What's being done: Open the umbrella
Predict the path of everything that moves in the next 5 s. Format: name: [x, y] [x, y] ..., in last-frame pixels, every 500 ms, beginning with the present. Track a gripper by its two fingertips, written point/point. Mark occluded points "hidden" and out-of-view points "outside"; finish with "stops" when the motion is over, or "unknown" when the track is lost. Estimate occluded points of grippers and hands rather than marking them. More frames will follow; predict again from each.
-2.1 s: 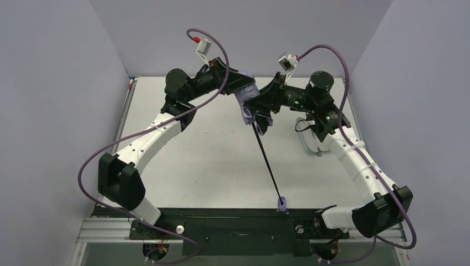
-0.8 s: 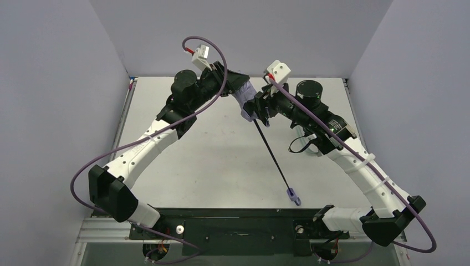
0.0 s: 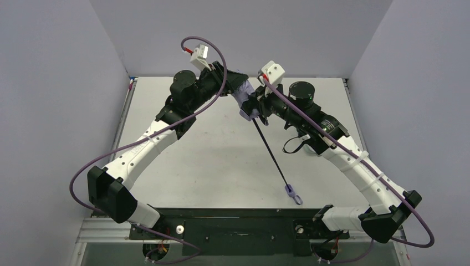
lavender and black umbrella: [256, 118] [256, 118] [256, 118] [255, 119] [256, 119] [260, 120] [254, 115] [244, 103] [235, 133] [236, 124] [232, 117]
robot's left gripper: [243, 76]/[247, 75] [243, 76]/[247, 76] [243, 77]/[247, 76] [244, 78]/[247, 78] [244, 78]/[247, 78] [250, 81]/[253, 80] [240, 75]/[244, 75] [225, 68]/[228, 66] [209, 110]/[212, 106] [214, 97]/[216, 93] [207, 89]/[209, 84]
robot's right gripper: [250, 96]/[251, 95] [251, 95]/[251, 95] [248, 94]/[253, 90] [245, 96]/[253, 89] [250, 93]/[250, 93] [269, 82]/[269, 82] [269, 91]/[284, 83] [256, 119]/[268, 111] [249, 127]/[260, 117] [241, 138]/[253, 126] [241, 138]/[242, 137]

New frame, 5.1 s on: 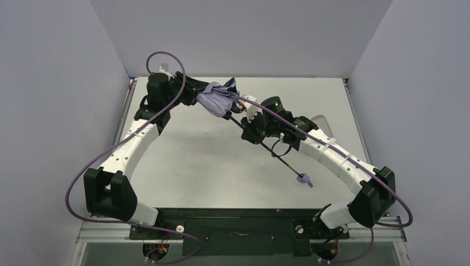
lavender and black umbrella: [231, 115] [232, 109] [235, 107] [232, 113] [229, 122] [228, 133] [227, 121] [236, 110] [248, 115] [255, 117] [264, 115]
robot's left gripper: [207, 88]/[209, 84] [188, 87]/[199, 75] [216, 90]/[222, 116] [241, 118]/[236, 131] [241, 126]/[241, 126] [234, 133]/[234, 133] [226, 99]/[226, 99] [234, 85]/[234, 86] [248, 94]/[248, 95] [243, 94]/[248, 105] [215, 99]/[225, 109]
robot's right gripper: [241, 138]/[242, 137] [243, 129]/[243, 129] [240, 127]/[240, 127] [240, 136]/[240, 136] [238, 144]/[238, 144] [235, 110]/[243, 106] [288, 67]/[300, 69] [251, 75]/[263, 72] [231, 71]/[242, 67] [239, 74]/[239, 74] [249, 76]/[249, 75]

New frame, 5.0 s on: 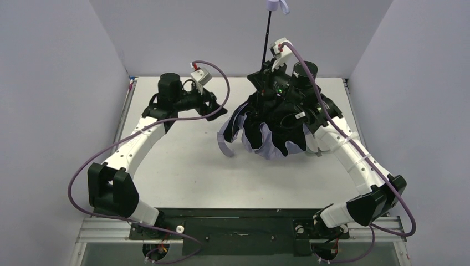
lavender and black umbrella: [264, 115] [265, 116] [266, 120] [265, 128] [266, 124] [269, 122] [266, 121] [258, 119] [251, 117] [249, 117] [246, 120]
robot's left gripper: [217, 98]/[227, 109] [219, 102]/[228, 117] [224, 111]/[224, 112] [199, 87]/[207, 92] [245, 99]/[247, 113] [255, 119]/[255, 120] [237, 136]/[237, 136] [233, 108]/[237, 118] [247, 94]/[249, 97] [243, 97]/[244, 97] [230, 90]/[235, 90]
robot's right gripper: [249, 76]/[249, 76] [249, 77]/[249, 76] [245, 83]/[245, 83] [249, 96]/[249, 96] [251, 88]/[251, 88] [252, 84]/[252, 83] [261, 79]/[261, 79] [259, 77]/[259, 77] [252, 76]/[252, 76] [248, 78]/[248, 77] [246, 80]/[246, 80]

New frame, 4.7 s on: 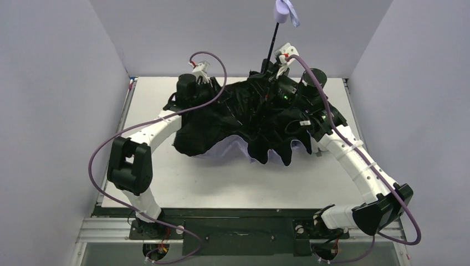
lavender and black umbrella: [248, 117] [247, 118] [250, 118] [252, 122] [248, 125] [251, 121] [249, 122] [253, 133] [251, 136] [246, 137] [243, 137]
robot's left gripper: [227, 95]/[231, 94] [234, 85]/[238, 86] [243, 108]/[244, 112] [257, 123]/[257, 127] [254, 143]/[253, 147] [257, 121]/[257, 124] [270, 122]/[270, 126] [268, 133]/[268, 139] [226, 106]/[231, 114] [208, 118]/[215, 126] [204, 122]/[212, 129]
robot's right gripper: [247, 79]/[248, 78] [246, 79]/[247, 79] [249, 76]/[249, 75] [244, 81]/[245, 81] [255, 68]/[255, 68] [255, 70]/[255, 70] [252, 72]/[252, 71] [251, 69]/[251, 69] [241, 73]/[241, 73] [227, 89]/[227, 88] [240, 105]/[252, 97]

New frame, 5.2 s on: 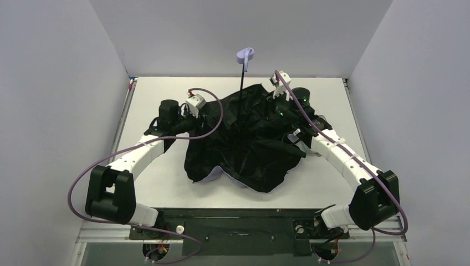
lavender and black umbrella: [243, 137] [243, 137] [240, 137] [237, 138] [235, 147] stops
robot's left gripper: [207, 124]/[213, 128] [221, 117]/[226, 118] [218, 125]/[225, 124] [208, 129]/[217, 127] [201, 129]/[210, 127] [202, 134]/[209, 133] [198, 135]/[209, 135] [205, 91]/[217, 107] [203, 85]/[217, 101] [191, 80]/[208, 91] [184, 80]/[201, 88]
robot's right gripper: [253, 107]/[258, 104] [248, 122]/[251, 122] [251, 137]/[254, 136] [261, 144]/[267, 143] [260, 145]/[268, 142] [251, 146]/[257, 143] [261, 143]/[269, 139] [245, 114]/[257, 113] [231, 118]/[238, 114] [230, 125]/[233, 123] [227, 126]/[230, 125]

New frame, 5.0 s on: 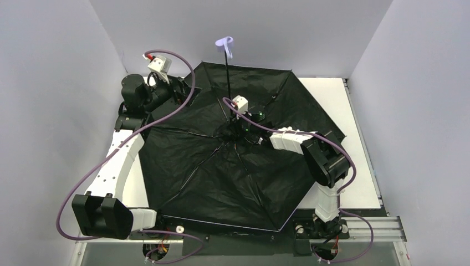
lavender and black umbrella: [234, 143] [235, 143] [253, 140] [285, 114] [297, 98] [296, 80] [282, 63] [282, 57] [292, 56] [300, 55] [301, 54]
robot's left gripper: [183, 80]/[200, 88] [177, 79]/[194, 85] [157, 78]/[175, 78] [155, 69]/[173, 72] [171, 79]/[184, 88] [205, 117]/[212, 133] [202, 128]/[208, 136] [211, 143]/[212, 145] [216, 146]/[216, 146] [218, 143]/[218, 143] [217, 140]/[218, 140]
robot's right gripper: [228, 128]/[230, 126] [229, 129]/[231, 127] [243, 129]/[245, 127] [260, 109]/[262, 106] [280, 92]/[280, 89] [285, 71]/[285, 68] [261, 50]/[260, 48] [264, 48]/[263, 46] [275, 46]/[275, 44] [282, 43]/[281, 41] [285, 43]/[284, 41]

